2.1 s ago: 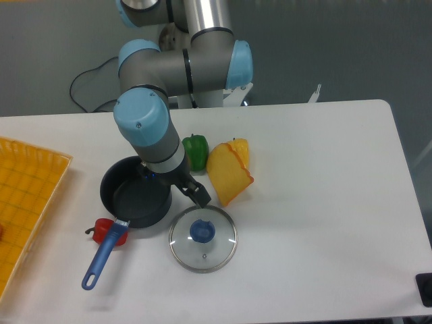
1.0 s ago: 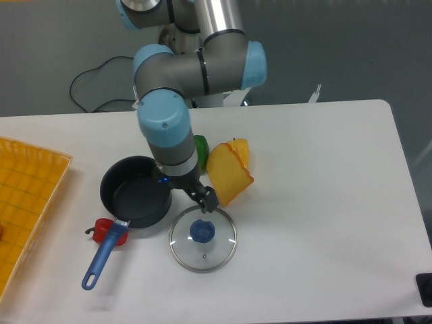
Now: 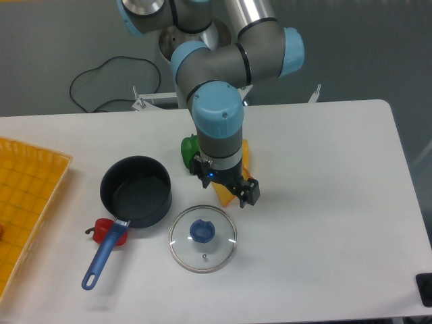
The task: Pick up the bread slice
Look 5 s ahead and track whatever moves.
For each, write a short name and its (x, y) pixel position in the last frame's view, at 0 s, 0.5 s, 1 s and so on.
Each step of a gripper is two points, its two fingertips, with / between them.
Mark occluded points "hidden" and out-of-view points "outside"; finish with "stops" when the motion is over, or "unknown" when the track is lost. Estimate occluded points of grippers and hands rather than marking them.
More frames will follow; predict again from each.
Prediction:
gripper: (245, 203)/(210, 185) (242, 202)/(207, 184) (249, 200)/(214, 183) (252, 200)/(217, 183) (263, 197)/(227, 182) (276, 194)/(242, 177) (285, 193)/(253, 174) (292, 189)/(260, 170) (285, 184)/(251, 174) (290, 185)/(254, 181) (290, 177)/(255, 177)

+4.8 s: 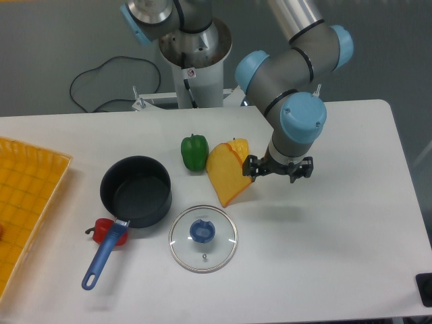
gripper: (290, 179)/(254, 179) (278, 179)/(244, 180) (275, 180)/(241, 181) (274, 179)/(241, 181) (268, 177)/(235, 178) (264, 178)/(234, 179) (254, 178)/(238, 178) (251, 177)/(240, 177) (250, 174)/(240, 174) (244, 172)/(234, 172) (242, 169)/(233, 169)

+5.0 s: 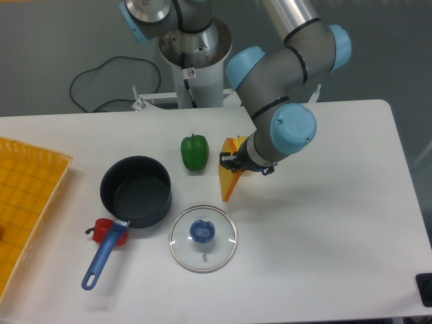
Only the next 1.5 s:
gripper: (242, 169)/(233, 169) (234, 161)/(225, 161) (235, 167)/(225, 167) (242, 172)/(234, 169)

